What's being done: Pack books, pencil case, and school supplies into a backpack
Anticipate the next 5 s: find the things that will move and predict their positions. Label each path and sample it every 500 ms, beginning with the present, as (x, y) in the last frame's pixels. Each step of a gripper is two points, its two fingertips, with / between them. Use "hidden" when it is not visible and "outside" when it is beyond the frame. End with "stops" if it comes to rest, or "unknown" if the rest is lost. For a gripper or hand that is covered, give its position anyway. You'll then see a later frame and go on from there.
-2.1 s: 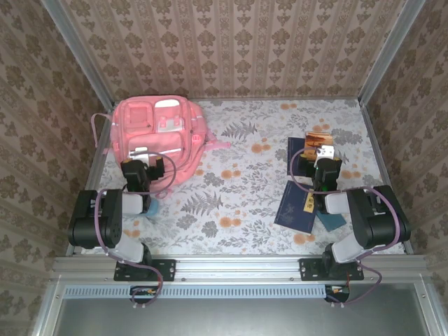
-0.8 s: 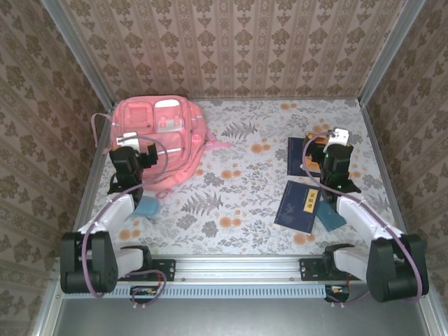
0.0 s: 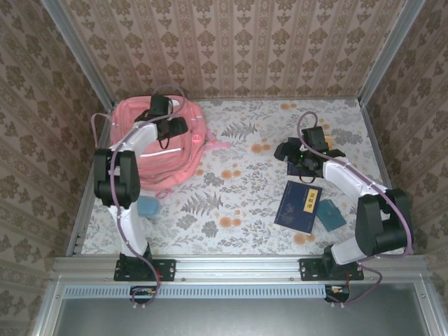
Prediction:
pink backpack: (158, 142) (175, 145) (195, 154) (216, 164) (219, 162) (219, 157) stops
robot's left gripper: (169, 132)/(183, 127) (195, 140)/(207, 138) (235, 166)/(250, 168) (209, 171)/(221, 170) (205, 171)/(214, 170) (204, 160)/(221, 162) (219, 174)/(228, 181) (219, 174)/(226, 181) (220, 169)/(222, 171) (215, 157)/(216, 158) (215, 157)/(216, 158)
robot's right gripper: (280, 151)/(300, 162) (273, 156)/(292, 167) (275, 159)/(294, 170) (260, 165)/(274, 171) (249, 172)/(260, 176) (248, 161)/(268, 169) (270, 166)/(291, 174) (272, 169)/(293, 178) (271, 168)/(292, 175) (255, 168)/(269, 167) (248, 179)/(254, 178)

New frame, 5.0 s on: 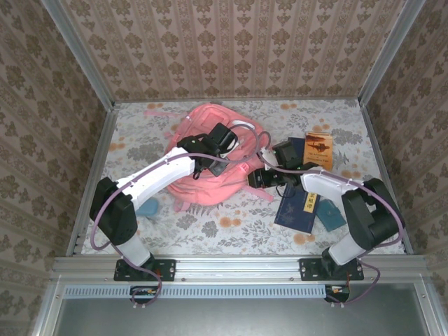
pink backpack: (216, 155) (216, 155) (216, 155) (216, 155) (216, 155) (216, 154) (216, 154) (216, 154) (215, 154) (210, 152) (204, 148)
robot's left gripper: (215, 157)/(216, 158) (214, 156)/(215, 157) (214, 155)/(215, 156) (214, 155)/(215, 156) (213, 154)/(214, 155) (213, 156)/(214, 156) (212, 155)/(213, 155) (214, 156)/(215, 156) (213, 156)/(215, 157) (191, 160)/(207, 161) (210, 189)/(221, 188)
robot's right gripper: (248, 178)/(254, 177) (244, 183)/(249, 182) (244, 183)/(247, 181) (244, 185)/(244, 185) (233, 192)/(233, 192) (236, 191)/(244, 187) (245, 170)/(254, 179) (235, 168)/(240, 176) (231, 169)/(233, 171) (225, 167)/(225, 167) (219, 165)/(219, 165)

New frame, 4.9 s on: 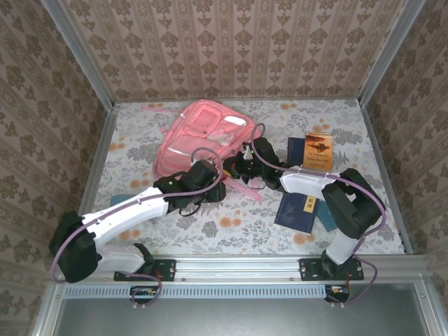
robot's left gripper: (210, 190)/(221, 189) (212, 186)/(218, 186) (213, 186)/(218, 185) (213, 185)/(213, 185) (204, 190)/(204, 190) (209, 188)/(220, 186) (207, 184)/(215, 182) (206, 181)/(213, 179) (206, 180)/(206, 180) (195, 186)/(195, 186) (201, 187)/(201, 187)
robot's right gripper: (219, 165)/(219, 165) (219, 166)/(219, 166) (218, 166)/(218, 166) (220, 167)/(220, 167) (228, 168)/(228, 168) (219, 163)/(219, 164) (216, 161)/(216, 161) (214, 160)/(214, 160) (214, 162)/(214, 162) (224, 164)/(224, 164) (235, 159)/(243, 167)

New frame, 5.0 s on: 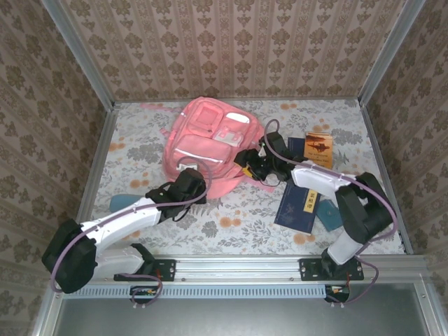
pink backpack: (212, 147) (222, 150) (222, 150) (221, 150) (219, 149) (218, 147) stops
robot's left gripper: (200, 187)/(200, 187) (224, 188)/(224, 188) (225, 188)/(227, 188) (211, 189)/(222, 189) (210, 188)/(219, 186) (212, 184)/(220, 183) (215, 180)/(223, 180) (212, 177)/(218, 177) (211, 176)/(218, 176) (211, 176)/(212, 176) (204, 178)/(205, 178)
robot's right gripper: (235, 159)/(243, 167) (234, 171)/(242, 180) (235, 178)/(242, 186) (237, 177)/(237, 177) (231, 164)/(231, 164) (229, 159)/(229, 160) (228, 159)/(228, 159) (224, 158)/(224, 158) (222, 158)/(222, 158) (223, 160)/(223, 160) (230, 163)/(230, 163)

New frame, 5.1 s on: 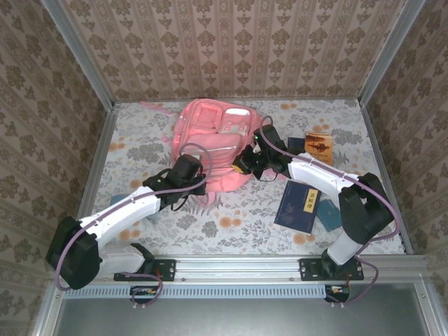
pink backpack: (216, 145) (219, 145) (226, 147) (230, 150) (232, 151) (232, 151) (228, 151) (225, 152) (228, 154) (232, 153) (236, 153)
robot's left gripper: (199, 179)/(199, 179) (191, 179)/(192, 179) (198, 180)/(198, 180) (214, 185)/(214, 185) (218, 188)/(218, 188) (216, 187)/(216, 187) (212, 188)/(212, 188) (194, 186)/(194, 186) (218, 190)/(218, 190) (224, 192)/(224, 192) (215, 189)/(215, 189)
robot's right gripper: (233, 163)/(233, 163) (241, 162)/(241, 162) (254, 158)/(263, 163) (244, 167)/(253, 175) (244, 177)/(251, 183) (246, 176)/(252, 182) (251, 180)/(251, 180) (269, 173)/(269, 173) (238, 168)/(245, 176) (237, 173)/(240, 178) (241, 163)/(241, 163)

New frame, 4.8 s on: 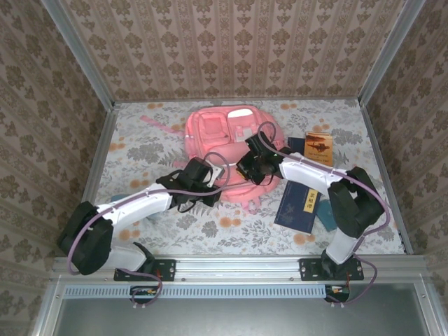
robot's left gripper: (218, 192)/(218, 192) (212, 187)/(212, 187) (205, 192)/(216, 195) (223, 193)/(234, 196) (231, 192)/(238, 194) (234, 193)/(235, 194) (231, 194)/(231, 194) (224, 197)/(224, 197) (227, 198)/(227, 198) (228, 198)/(228, 198) (220, 196)/(220, 196)
robot's right gripper: (240, 169)/(240, 169) (242, 163)/(242, 163) (248, 162)/(248, 163) (248, 162)/(248, 162) (247, 162)/(248, 162) (247, 162)/(248, 162) (248, 162)/(248, 162) (247, 160)/(257, 167) (261, 183)/(270, 193) (252, 184)/(258, 192) (257, 189)/(257, 189)

